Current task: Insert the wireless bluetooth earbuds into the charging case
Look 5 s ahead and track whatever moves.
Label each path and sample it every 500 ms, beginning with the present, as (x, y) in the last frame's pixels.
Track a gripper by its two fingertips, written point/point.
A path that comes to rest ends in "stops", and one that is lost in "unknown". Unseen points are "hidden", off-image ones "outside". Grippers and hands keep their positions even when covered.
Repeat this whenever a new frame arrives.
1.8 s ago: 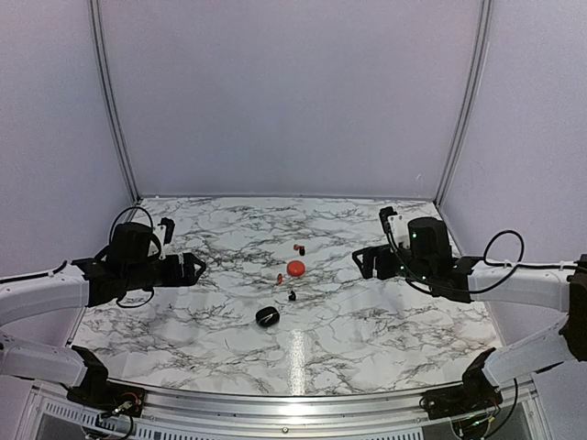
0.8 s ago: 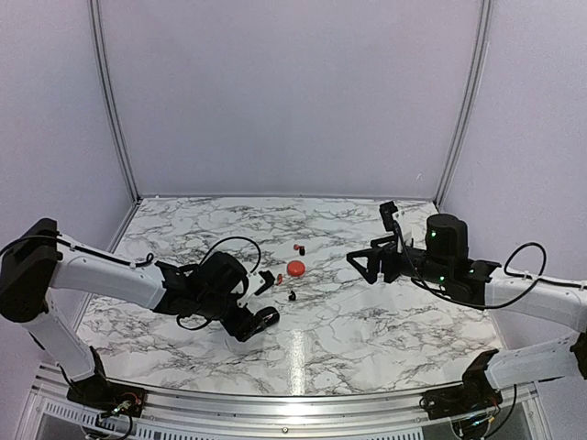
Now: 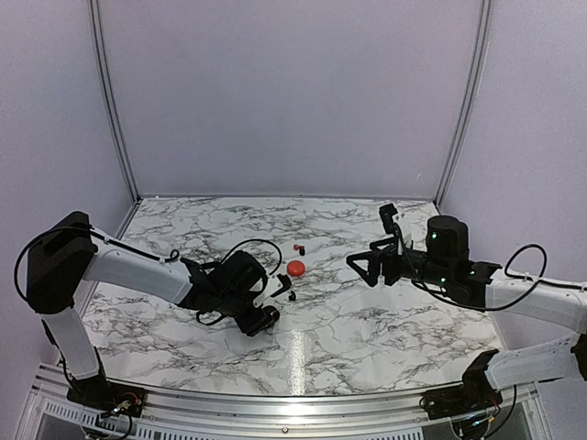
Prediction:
black charging case: (268, 316) (271, 314) (262, 312) (256, 310) (253, 304) (255, 275) (260, 230) (261, 229) (262, 229) (267, 228) (293, 228)
robot's left gripper: (259, 305)/(271, 325) (266, 301)/(279, 315) (253, 300)/(270, 313) (249, 300)/(265, 309) (244, 301)/(261, 309) (254, 266)/(271, 267) (256, 228)/(268, 217) (264, 220)/(272, 206) (272, 221)/(279, 207) (274, 220)/(280, 205) (259, 223)/(274, 198)
robot's right gripper: (348, 260)/(370, 247) (353, 255)/(376, 242) (354, 258)/(377, 245) (354, 261)/(377, 248) (354, 260)/(377, 247) (354, 256)/(377, 244) (312, 260)/(337, 242) (280, 241)/(305, 224) (263, 233)/(284, 219) (275, 225)/(283, 220) (287, 222)/(295, 215)

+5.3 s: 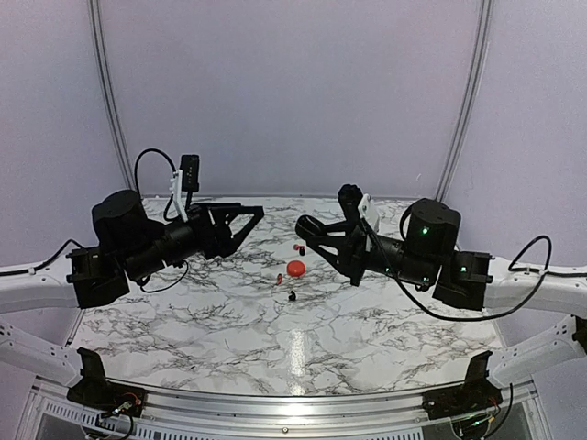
black charging case: (310, 228) (307, 291) (305, 301) (307, 304) (308, 294) (308, 282) stops
robot's left gripper: (241, 209)/(263, 213) (280, 276)/(285, 304) (296, 298)/(298, 319) (298, 302)/(299, 311) (299, 293)/(300, 303) (298, 281)/(300, 290) (298, 283)/(300, 292) (299, 282)/(301, 291) (299, 280)/(300, 290) (299, 279)/(301, 289) (289, 264)/(297, 285)
robot's right gripper: (308, 242)/(313, 234) (311, 303)/(311, 293) (309, 312)/(308, 303) (309, 315)/(308, 306) (311, 313)/(309, 287) (311, 304)/(309, 283) (311, 301)/(310, 282) (309, 297)/(308, 286) stops

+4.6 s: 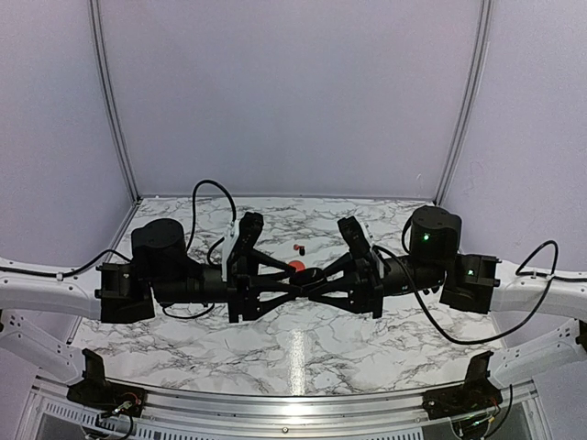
black charging case: (308, 281) (309, 281) (318, 277) (333, 270) (329, 276) (328, 280) (328, 280) (327, 286) (324, 289) stops
robot's left gripper: (294, 272)/(300, 292) (288, 261)/(297, 282) (265, 233)/(280, 246) (262, 245)/(279, 261) (305, 263)/(315, 288) (311, 265)/(322, 283) (306, 253)/(317, 267) (296, 246)/(310, 261) (304, 258)/(313, 287) (309, 266)/(320, 290) (308, 267)/(318, 284)
robot's right gripper: (309, 294)/(308, 284) (310, 295)/(309, 285) (313, 298)/(312, 288) (334, 280)/(334, 272) (329, 289)/(329, 281) (329, 294)/(328, 285) (329, 296)/(328, 287) (329, 298)/(327, 289) (325, 300)/(324, 291) stops

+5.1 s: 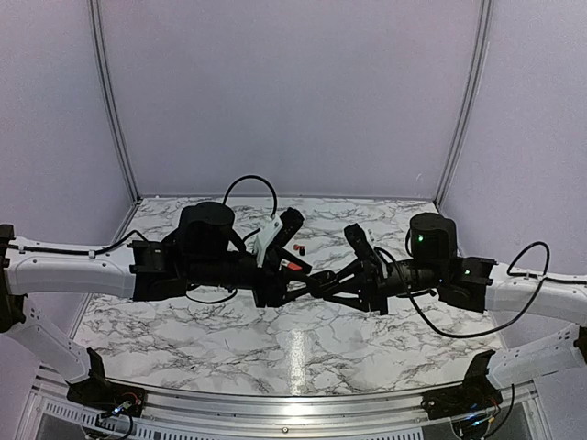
black charging case: (322, 284) (321, 283) (321, 284) (317, 283) (327, 264) (335, 263) (342, 263) (344, 265) (345, 268) stops
robot's left gripper: (309, 268)/(317, 283) (306, 263)/(313, 275) (303, 257)/(312, 270) (295, 243)/(311, 266) (260, 231)/(282, 246) (253, 241)/(278, 252) (267, 260)/(288, 270) (283, 274)/(300, 287) (286, 280)/(300, 291) (285, 289)/(297, 299) (279, 291)/(284, 295)
robot's right gripper: (324, 296)/(323, 288) (323, 297)/(323, 289) (323, 300)/(322, 292) (318, 300)/(318, 293) (330, 271)/(331, 266) (338, 268)/(339, 262) (343, 276)/(344, 270) (346, 279)/(346, 273) stops

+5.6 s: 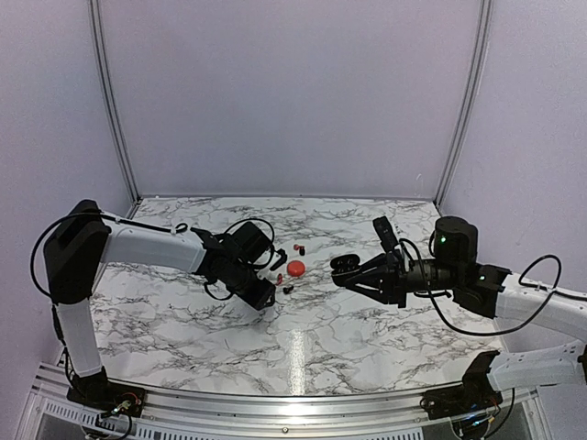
black charging case: (346, 270) (346, 270) (346, 270) (346, 270) (346, 270) (346, 270) (346, 270) (350, 277) stops
black earbud: (288, 290) (288, 290) (290, 291) (269, 309) (256, 326) hidden (249, 328) stops
robot's left gripper: (261, 296)/(272, 304) (277, 292)/(288, 300) (287, 288)/(291, 292) (258, 306)/(263, 310) (250, 331)/(254, 336) (244, 311)/(252, 332) (233, 308)/(245, 325) (233, 325)/(242, 329) (245, 336)/(249, 337) (252, 337)/(254, 337) (245, 335)/(246, 335)
robot's right gripper: (347, 283)/(347, 277) (348, 283)/(348, 276) (348, 283)/(348, 277) (348, 284)/(348, 277) (347, 283)/(348, 277) (347, 283)/(347, 277) (347, 284)/(347, 277) (351, 293)/(350, 285) stops

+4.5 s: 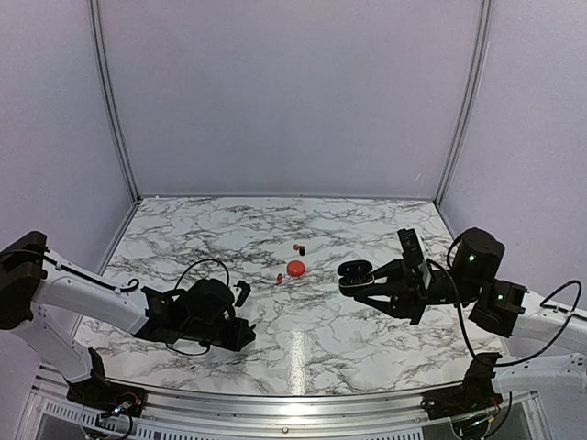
robot's left gripper: (252, 337)/(254, 337) (245, 335)/(246, 335) (240, 326)/(240, 326) (234, 319)/(241, 320) (240, 322)/(254, 325) (245, 327)/(256, 331) (246, 324)/(256, 328) (253, 323)/(260, 327) (251, 320)/(259, 326) (252, 324)/(259, 330) (251, 324)/(258, 331)

